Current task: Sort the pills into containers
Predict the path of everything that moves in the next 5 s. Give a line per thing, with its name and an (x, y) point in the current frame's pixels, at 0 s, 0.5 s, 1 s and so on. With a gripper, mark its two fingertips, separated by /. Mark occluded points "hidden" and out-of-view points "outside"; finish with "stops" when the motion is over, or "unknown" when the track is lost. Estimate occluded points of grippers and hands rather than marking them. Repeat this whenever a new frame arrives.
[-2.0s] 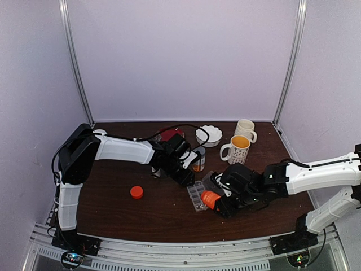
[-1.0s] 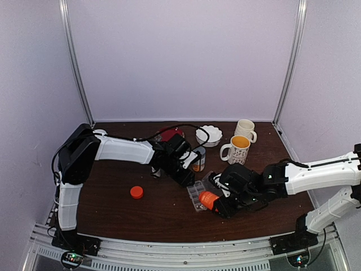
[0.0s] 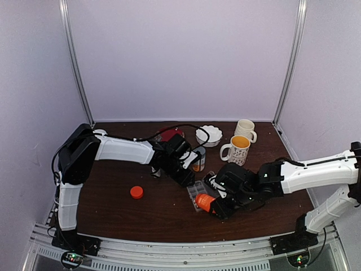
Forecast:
orange pill bottle: (206, 203) (209, 200) (212, 197) (220, 162) (230, 124) (231, 121) (230, 120) (228, 121) (214, 132) (195, 146) (182, 152)
orange bottle cap: (136, 192) (136, 192) (136, 192) (136, 192) (136, 192) (136, 192) (136, 192) (136, 192) (141, 178) (151, 150) (153, 142)
robot's left gripper: (186, 179)/(194, 185) (186, 179)/(193, 184) (183, 176)/(192, 183) (165, 156)/(177, 163) (138, 175)/(156, 187) (132, 182)/(150, 191) (131, 189)/(146, 195) (132, 190)/(143, 195) (138, 176)/(148, 179) (151, 147)/(154, 148) (156, 142)/(155, 144)
robot's right gripper: (210, 213)/(220, 206) (211, 212)/(221, 205) (214, 211)/(223, 204) (215, 180)/(223, 169) (229, 133)/(240, 121) (230, 133)/(242, 120) (225, 138)/(237, 123) (221, 140)/(233, 125) (209, 150)/(220, 134) (194, 164)/(203, 146) (183, 170)/(191, 152)

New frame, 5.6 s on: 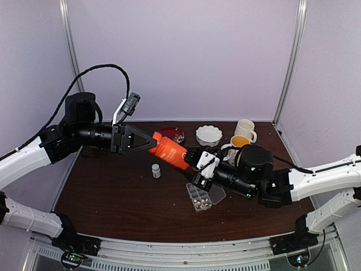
orange pill bottle: (171, 152) (172, 151) (173, 151) (174, 151) (175, 157) (176, 163) (175, 167) (172, 160) (175, 153) (179, 147) (181, 142)
orange bottle cap: (155, 142) (156, 142) (157, 142) (157, 143) (158, 150) (158, 157) (157, 162) (152, 156) (156, 148) (160, 140) (163, 135)
robot's left gripper: (156, 142)/(157, 144) (156, 148)/(160, 147) (158, 144)/(162, 143) (159, 142)/(160, 145) (162, 153)/(158, 169) (162, 161)/(155, 176) (163, 155)/(155, 164) (147, 145)/(146, 172) (126, 120)/(142, 153) (135, 109)/(144, 116) (153, 130)/(158, 127)
robot's right gripper: (175, 168)/(183, 151) (178, 165)/(185, 149) (180, 163)/(187, 146) (178, 166)/(183, 148) (182, 181)/(183, 165) (183, 186)/(183, 170) (183, 180)/(183, 165) (181, 173)/(181, 157) (184, 166)/(186, 149) (190, 153)/(195, 137) (188, 157)/(192, 140)

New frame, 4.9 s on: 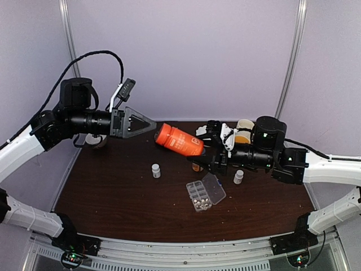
orange pill bottle: (182, 142) (180, 143) (178, 143) (176, 144) (176, 147) (177, 153) (178, 156) (178, 156) (179, 158) (180, 158) (178, 162)
orange bottle cap: (163, 134) (161, 136) (159, 136) (158, 137) (158, 140) (159, 145) (160, 150) (160, 150) (160, 151) (161, 152) (159, 157)
robot's left gripper: (150, 127)/(156, 126) (158, 135)/(163, 131) (159, 139)/(163, 135) (158, 136)/(162, 134) (160, 136)/(159, 144) (163, 138)/(158, 156) (165, 141)/(158, 160) (165, 142)/(158, 161) (166, 142)/(159, 162) (166, 143)/(160, 162) (165, 148)/(158, 165)
robot's right gripper: (188, 156)/(193, 139) (186, 159)/(191, 142) (184, 159)/(188, 142) (181, 157)/(186, 141) (181, 162)/(184, 146) (183, 169)/(185, 153) (186, 171)/(187, 156) (186, 172)/(187, 156) (187, 172)/(188, 156) (188, 173)/(188, 158) (187, 176)/(185, 162)

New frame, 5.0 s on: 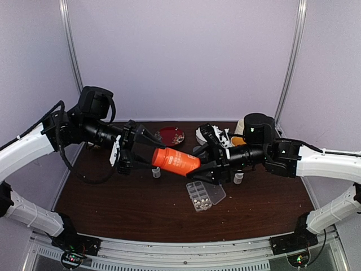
orange pill bottle: (178, 162) (180, 164) (172, 169) (156, 165) (137, 166) (132, 167) (127, 167) (124, 168) stops
orange bottle cap: (159, 157) (161, 159) (156, 166) (145, 160) (134, 158) (129, 159) (124, 159) (121, 159) stops
robot's left gripper: (165, 148)/(158, 165) (166, 151)/(159, 165) (162, 157)/(154, 172) (152, 150)/(155, 164) (124, 151)/(132, 160) (107, 153)/(117, 156) (114, 159)/(124, 162) (109, 154)/(128, 159) (116, 134)/(135, 138) (127, 129)/(145, 132) (147, 131)/(164, 136)
robot's right gripper: (187, 176)/(185, 162) (188, 180)/(187, 162) (194, 175)/(197, 145) (197, 175)/(201, 146) (198, 176)/(204, 147) (201, 172)/(209, 146) (202, 169)/(212, 145) (204, 163)/(217, 143) (209, 158)/(226, 144) (212, 156)/(231, 147) (206, 148)/(227, 142)

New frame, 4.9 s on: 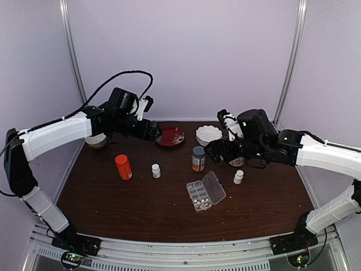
grey-capped bottle with white and orange label: (199, 159) (199, 159) (199, 159) (199, 159) (199, 159) (198, 159) (195, 154) (190, 147) (180, 143) (170, 143) (170, 142)
robot's left gripper: (145, 129)/(162, 134) (156, 132)/(172, 138) (155, 131)/(171, 137) (146, 124)/(163, 131) (144, 128)/(161, 136) (144, 130)/(161, 138) (142, 133)/(159, 141) (145, 133)/(159, 145) (159, 139)/(168, 165) (163, 139)/(169, 161) (166, 143)/(169, 158)
robot's right gripper: (205, 149)/(226, 142) (201, 151)/(221, 144) (191, 150)/(210, 145) (190, 150)/(207, 145) (194, 152)/(208, 148) (193, 153)/(206, 149) (193, 154)/(203, 150) (198, 132)/(210, 130) (187, 135)/(195, 133) (178, 136)/(185, 134) (179, 138)/(184, 133)

